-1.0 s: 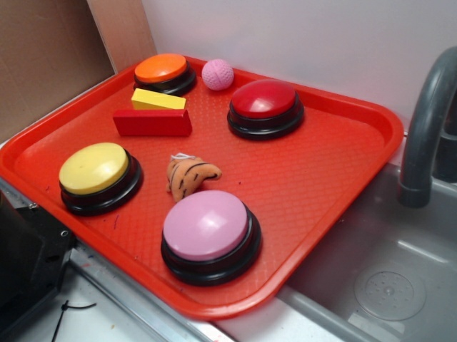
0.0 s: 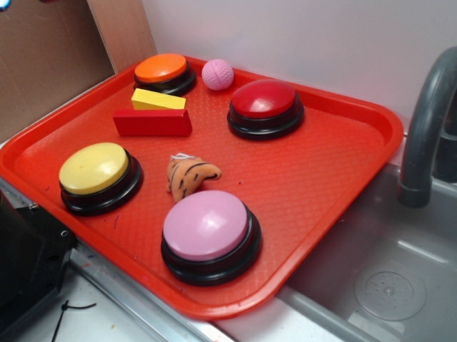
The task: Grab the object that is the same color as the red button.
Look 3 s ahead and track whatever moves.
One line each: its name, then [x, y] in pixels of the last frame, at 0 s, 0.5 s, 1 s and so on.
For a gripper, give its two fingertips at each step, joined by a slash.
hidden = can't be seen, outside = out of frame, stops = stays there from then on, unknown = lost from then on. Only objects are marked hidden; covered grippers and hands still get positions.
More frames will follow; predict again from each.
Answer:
red rectangular block: [153, 123] [153, 123] [153, 123] [154, 122] [158, 122] [163, 122] [166, 122]
robot's right gripper: [7, 5]/outside [80, 55]/[137, 29] [107, 90]/[152, 60] [129, 122]/[171, 96] [145, 133]/[186, 111] [161, 138]/[184, 126] [153, 127]/[179, 118]

